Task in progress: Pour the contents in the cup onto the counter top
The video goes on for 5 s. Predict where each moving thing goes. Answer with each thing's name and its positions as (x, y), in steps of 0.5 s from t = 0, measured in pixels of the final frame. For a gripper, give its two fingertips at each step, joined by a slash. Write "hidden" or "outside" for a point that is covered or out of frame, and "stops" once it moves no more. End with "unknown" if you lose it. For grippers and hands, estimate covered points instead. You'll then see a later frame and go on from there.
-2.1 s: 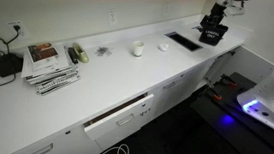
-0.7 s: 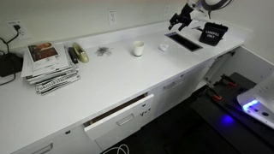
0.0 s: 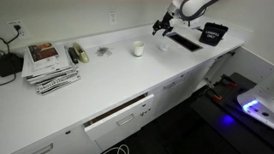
white paper cup: (138, 48) (138, 48) (138, 48) (138, 48) (138, 48) (139, 48) (140, 48) (143, 45) (153, 43) (160, 44) (163, 43)
gripper: (163, 35)/(154, 34) (161, 37)/(152, 35) (154, 41)/(145, 40) (151, 40)/(142, 41) (149, 43)/(141, 44) (146, 45)/(143, 45) (144, 45)/(144, 45) (146, 40)/(145, 40) (158, 38)/(158, 39) (162, 39)/(162, 40) (166, 37)/(165, 38)

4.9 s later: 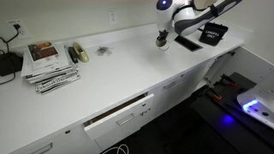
white paper cup: (162, 43) (163, 42) hidden hidden (165, 43) (165, 40) (165, 37) (164, 36) (162, 37) hidden (146, 40)
gripper: (165, 39)/(164, 39) (167, 34)/(167, 35) (165, 35)/(165, 36) (162, 38)/(162, 39) (162, 39)/(162, 40) (162, 38)/(162, 39) (161, 36)/(161, 36) (160, 34)/(160, 35) (159, 36)/(159, 36) (155, 35)/(154, 35) (148, 34)/(148, 34)

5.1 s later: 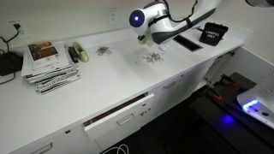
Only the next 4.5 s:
white paper cup: (146, 40) (134, 41) (129, 44) (127, 48) (128, 54) (128, 60) (127, 62) stops
gripper: (146, 34)/(146, 35) (136, 36)/(135, 37) (132, 39)/(131, 39) (126, 42)/(126, 43) (130, 49)/(130, 50) (130, 54)/(130, 54) (128, 56)/(127, 56) (129, 58)/(127, 59) (129, 52)/(124, 56) (132, 40)/(126, 46)

